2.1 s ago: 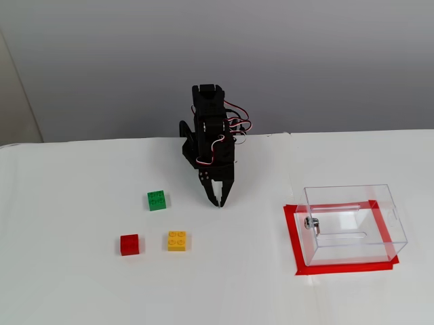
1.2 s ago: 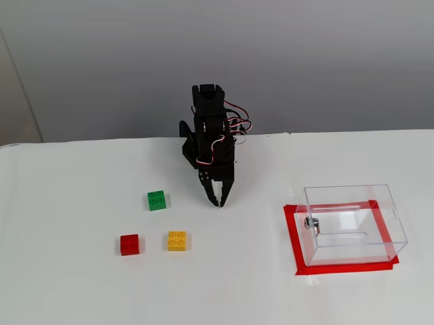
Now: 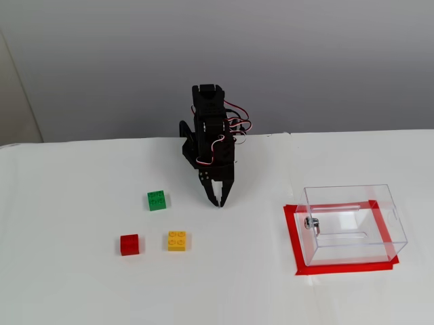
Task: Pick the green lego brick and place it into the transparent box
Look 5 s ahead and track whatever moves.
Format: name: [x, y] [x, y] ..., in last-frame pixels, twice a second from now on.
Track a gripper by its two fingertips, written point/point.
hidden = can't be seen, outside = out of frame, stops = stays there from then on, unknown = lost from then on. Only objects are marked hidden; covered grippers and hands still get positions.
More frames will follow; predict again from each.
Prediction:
black robot gripper: [218, 206]/[222, 207] [216, 206]/[220, 206] [210, 203]/[214, 204] [205, 193]/[209, 195] [185, 186]/[189, 188] [167, 184]/[171, 186] [158, 188]/[161, 191] [156, 191]/[160, 197] [151, 186]/[161, 201] [149, 185]/[161, 205] [149, 186]/[160, 207]

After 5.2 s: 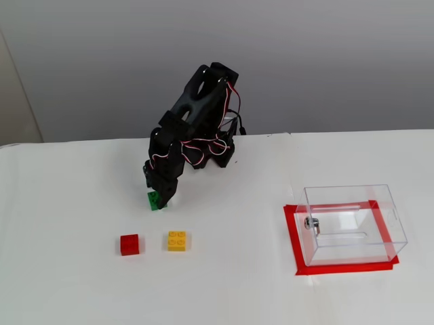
green lego brick: [157, 200] [157, 200] [148, 203] [136, 196] [149, 182] [187, 173] [237, 169] [285, 173] [328, 184] [352, 198] [360, 216]
black robot gripper: [149, 187]/[160, 209] [151, 193]/[161, 209] [143, 196]/[151, 212] [130, 189]/[140, 205] [140, 179]/[157, 190] [175, 176]/[197, 179] [226, 177]/[249, 171] [276, 184]/[296, 171] [321, 195]/[337, 179] [345, 209]/[358, 192] [348, 218]/[362, 200]

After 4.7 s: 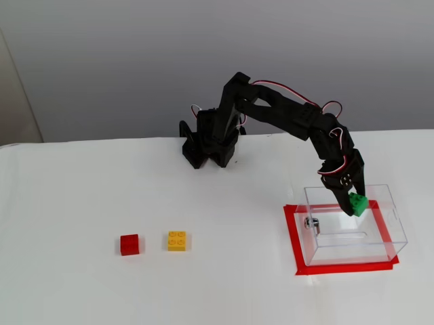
green lego brick: [357, 204] [362, 224] [368, 244] stops
black robot gripper: [351, 215]/[363, 198] [346, 220]/[361, 200] [340, 224]/[359, 202] [322, 209]/[335, 196] [304, 194]/[311, 189] [271, 188]/[275, 188] [228, 189]/[232, 190] [224, 199]/[228, 199] [220, 208]/[224, 209] [216, 215]/[221, 216] [215, 210]/[219, 211]

